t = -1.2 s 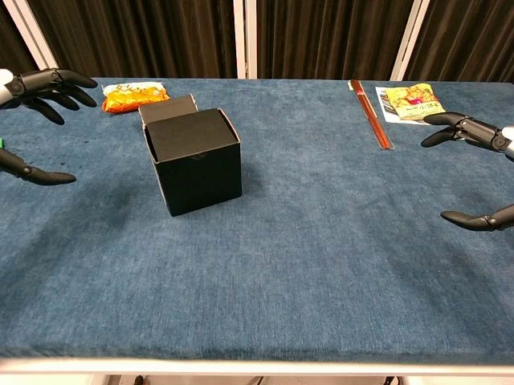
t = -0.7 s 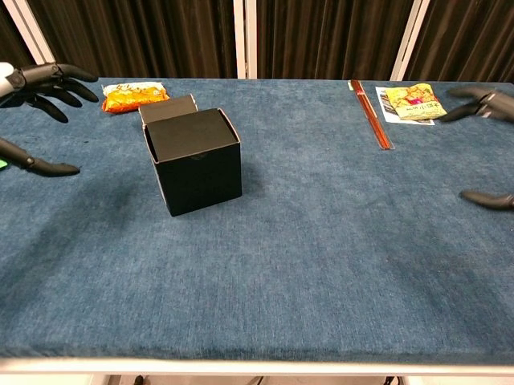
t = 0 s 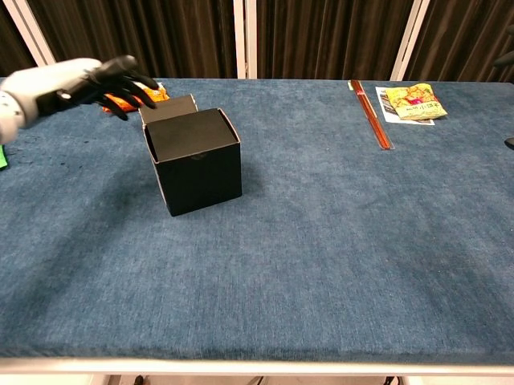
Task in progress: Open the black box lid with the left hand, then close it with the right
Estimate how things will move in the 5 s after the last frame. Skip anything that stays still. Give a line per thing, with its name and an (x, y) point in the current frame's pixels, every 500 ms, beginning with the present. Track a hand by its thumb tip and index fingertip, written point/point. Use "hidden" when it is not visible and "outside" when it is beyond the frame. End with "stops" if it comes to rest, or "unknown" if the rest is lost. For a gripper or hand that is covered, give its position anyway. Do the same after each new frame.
black cardboard box with lid: (193, 158) (194, 159) (204, 165) (199, 160) (186, 143) (183, 133) (182, 131) (182, 128) (184, 123) (186, 121) (191, 121)
left robot hand: (134, 62)/(157, 87) (198, 97)/(215, 106) (208, 201)/(225, 147) (192, 245)/(209, 165) (172, 223)/(182, 149) (153, 212)/(156, 112) (165, 215)/(160, 107) (182, 208)/(175, 109) (168, 194)/(157, 96) (148, 186)/(139, 104) (150, 193)/(152, 129)
right robot hand: (504, 142)/(507, 30) (504, 154)/(505, 48) (501, 162)/(498, 54) (503, 162)/(500, 47) (504, 162)/(503, 44) outside outside outside outside outside outside

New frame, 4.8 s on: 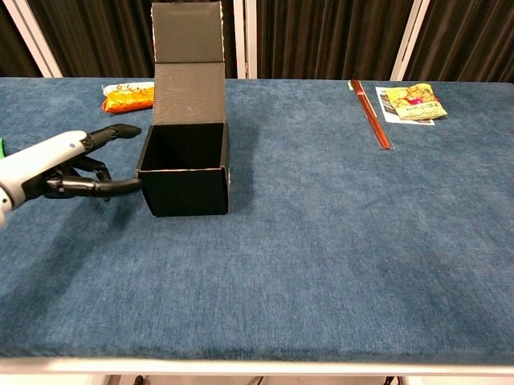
black cardboard box with lid: (186, 121) (198, 120) (200, 121) (203, 115) (227, 102) (242, 114) (220, 150) (205, 149) (208, 151) (209, 147) (208, 145)
left robot hand: (141, 184)/(141, 131) (163, 208)/(167, 126) (164, 192)/(171, 120) (175, 179)/(174, 123) (194, 170)/(195, 101) (208, 169)/(207, 93) (198, 174)/(186, 106) (189, 172)/(181, 102) (121, 188)/(124, 106) (108, 164)/(107, 78) (92, 154)/(91, 63)
right robot hand: outside outside outside outside (395, 108)/(391, 38) (273, 72)/(268, 16) (192, 87)/(189, 27) (197, 117)/(189, 52) (199, 145)/(181, 76) (219, 150)/(200, 100) (219, 141)/(199, 98)

